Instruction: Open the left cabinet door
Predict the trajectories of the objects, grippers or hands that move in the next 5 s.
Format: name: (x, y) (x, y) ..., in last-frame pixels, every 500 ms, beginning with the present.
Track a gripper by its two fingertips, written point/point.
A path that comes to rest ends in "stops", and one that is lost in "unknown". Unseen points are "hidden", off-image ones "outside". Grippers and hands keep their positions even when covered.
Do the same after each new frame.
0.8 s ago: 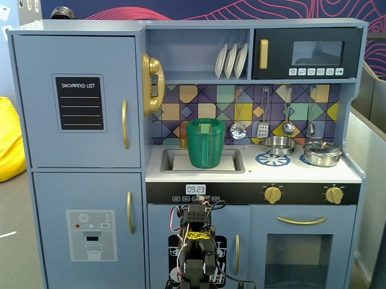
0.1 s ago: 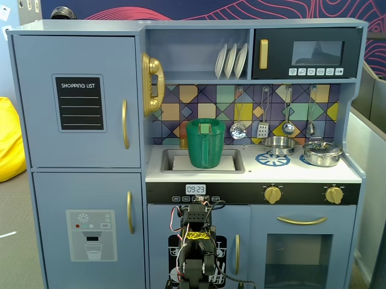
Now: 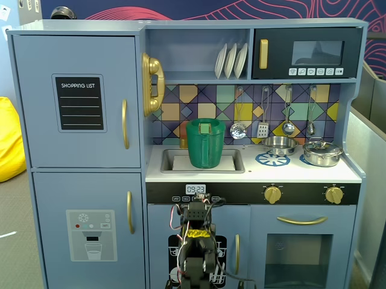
gripper: (203, 254)/(202, 254) (181, 191)/(181, 191) (151, 141)/(149, 142) (129, 126)/(125, 128) (121, 124)/(116, 127) (129, 118)/(124, 120) (123, 121)/(118, 123) (97, 129)/(94, 132) (102, 132)/(98, 136) (141, 126)/(138, 127) (147, 133)/(144, 134)

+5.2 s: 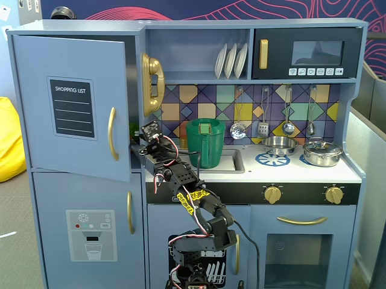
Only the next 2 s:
blue cabinet door with shopping list: (75, 107) (54, 114) stops
gripper: (132, 136)/(130, 137) (89, 147)/(88, 149) (145, 146)/(143, 147) (203, 236)/(202, 236) (206, 254)/(204, 254)

